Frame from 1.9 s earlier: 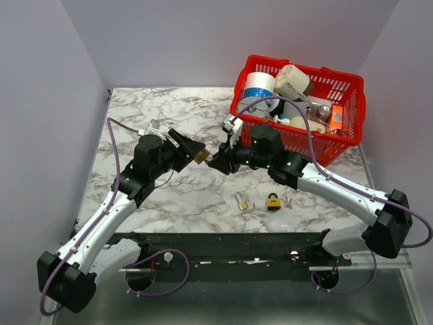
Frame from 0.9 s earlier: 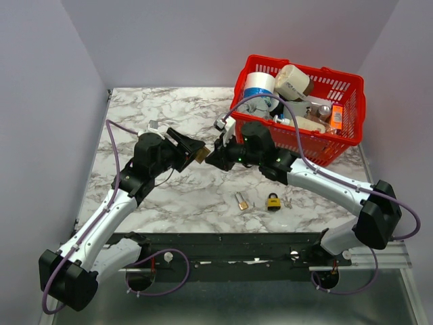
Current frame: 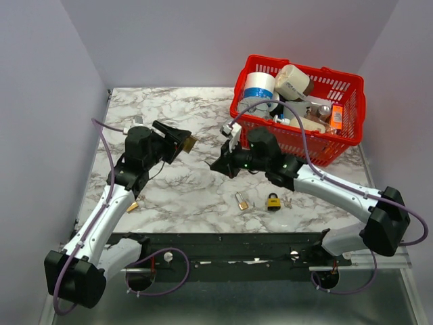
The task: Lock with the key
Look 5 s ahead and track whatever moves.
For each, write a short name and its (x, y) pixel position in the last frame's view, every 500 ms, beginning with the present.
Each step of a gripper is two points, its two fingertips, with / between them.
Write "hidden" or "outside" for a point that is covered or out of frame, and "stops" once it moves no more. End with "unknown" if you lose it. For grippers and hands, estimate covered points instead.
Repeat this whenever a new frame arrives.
wide brass padlock: (185, 142) (173, 148) (175, 161) (176, 168) (179, 177) (194, 198) (203, 196) stops
small silver key: (209, 165) hidden hidden hidden (222, 206) stops
robot's left gripper: (183, 145)/(189, 132) (171, 152)/(179, 139) (174, 167)/(183, 155) (174, 171)/(183, 159) (176, 178)/(185, 167) (190, 202)/(203, 194) (197, 201)/(213, 198) (193, 203)/(210, 201) (196, 203)/(213, 201) (193, 191)/(213, 186) (146, 156)/(167, 157)
robot's right gripper: (211, 167)/(211, 167) (223, 191)/(223, 191) (226, 205)/(226, 205) (224, 206)/(224, 206) (218, 205)/(228, 208) (211, 189)/(230, 188) (220, 184)/(237, 175) (226, 186)/(243, 174) (226, 186)/(242, 174) (225, 186)/(241, 173) (222, 192)/(230, 169)

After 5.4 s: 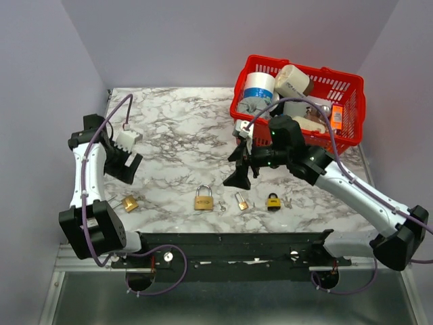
robot's left gripper: (113, 171)/(132, 182) (119, 194)/(131, 207) (121, 195)/(131, 207) (124, 198)/(133, 210) (123, 195)/(133, 209) (126, 198)/(133, 207) (147, 164)/(153, 177) (185, 157)/(187, 174) (189, 160)/(190, 178) (189, 160)/(190, 177) (184, 150)/(188, 178)
robot's right gripper: (224, 182)/(229, 160) (229, 178)/(235, 160) (229, 180)/(235, 163) (229, 179)/(235, 162) (229, 179)/(235, 162) (228, 176)/(234, 160) (220, 164)/(231, 152) (198, 160)/(207, 152) (195, 171)/(201, 166) (189, 174)/(192, 172) (190, 172)/(192, 172)

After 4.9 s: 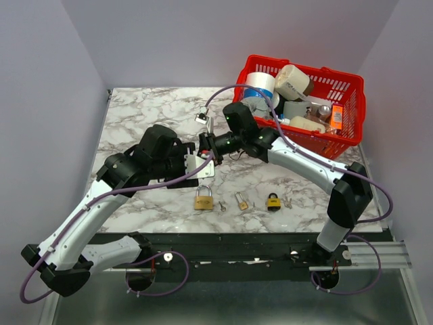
long-shackle brass padlock: hidden (197, 158) (212, 164) (216, 176) (217, 177) (219, 177) (220, 178) (219, 179) (218, 182) (217, 189) (214, 188)
silver keys on ring: hidden (217, 169) (236, 176) (239, 186) (240, 187) (242, 186) hidden hidden hidden hidden hidden
robot's left gripper: (187, 156)/(189, 177) (169, 154)/(182, 180) (173, 156)/(188, 182) (191, 160)/(198, 180) (201, 174)/(201, 176) (206, 182)/(206, 182) (208, 187)/(208, 187) (211, 188)/(211, 188) (213, 189)/(213, 189) (209, 197)/(209, 197) (205, 196)/(205, 196)
robot's right gripper: (189, 173)/(191, 173) (205, 164)/(206, 163) (225, 177)/(225, 173) (228, 185)/(227, 182) (228, 185)/(226, 182) (229, 181)/(228, 177) (229, 182)/(228, 177) (227, 182)/(226, 177) (223, 185)/(223, 181) (223, 197)/(222, 193) (221, 199)/(221, 194)

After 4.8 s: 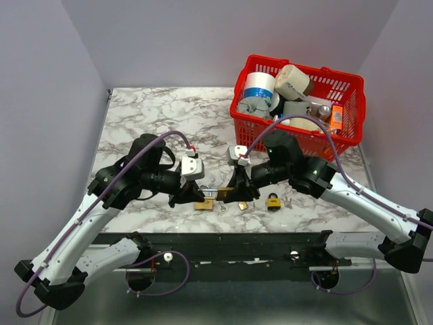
long-shackle brass padlock: (216, 194) (210, 181) (204, 147) (197, 136) (191, 130) (189, 130) (187, 130) (186, 134) (185, 134) (181, 133) (162, 123)
silver keys on ring: hidden (233, 196) (223, 166) hidden hidden hidden hidden (202, 148) (202, 149) (201, 155) (196, 160)
robot's left gripper: (206, 198)/(206, 198) (203, 169)/(207, 187) (181, 140)/(196, 150) (182, 140)/(192, 130) (187, 137)/(194, 124) (194, 137)/(200, 127) (194, 137)/(199, 128) (189, 140)/(194, 131) (189, 140)/(194, 131) (188, 141)/(193, 132) (166, 130)/(170, 119)
robot's right gripper: (222, 201)/(222, 196) (217, 188)/(217, 184) (210, 158)/(211, 154) (202, 141)/(204, 138) (194, 141)/(196, 138) (192, 142)/(195, 138) (192, 142)/(194, 139) (196, 143)/(204, 134) (198, 150)/(202, 143) (198, 147)/(198, 147) (197, 154)/(197, 154)

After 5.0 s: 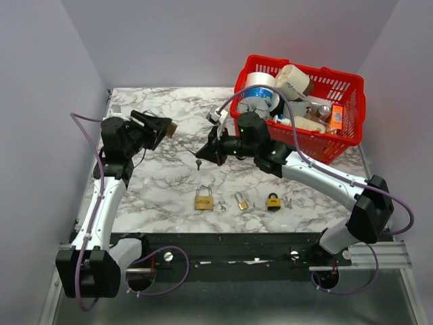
long-shackle brass padlock: (162, 123) (144, 141) (137, 154) (144, 181) (156, 193) (160, 195) (162, 196) (163, 193) (163, 195) stops
silver keys on ring: (196, 160) (181, 190) (180, 205) (183, 206) (185, 202) stops
robot's left gripper: (166, 130)/(170, 119) (141, 144)/(148, 133) (137, 157)/(147, 147) (145, 187)/(155, 177) (155, 199)/(166, 191) (156, 201)/(170, 196) (158, 204)/(172, 200) (159, 200)/(173, 197) (159, 203)/(173, 200) (157, 204)/(175, 200) (155, 196)/(176, 190)
robot's right gripper: (197, 154)/(197, 154) (182, 192)/(182, 192) (183, 206)/(183, 206) (180, 200)/(180, 200) (182, 195)/(182, 195) (174, 193)/(185, 193) (169, 187)/(185, 184) (173, 190)/(190, 186) (174, 189)/(190, 185) (174, 189)/(190, 185) (172, 180)/(186, 170)

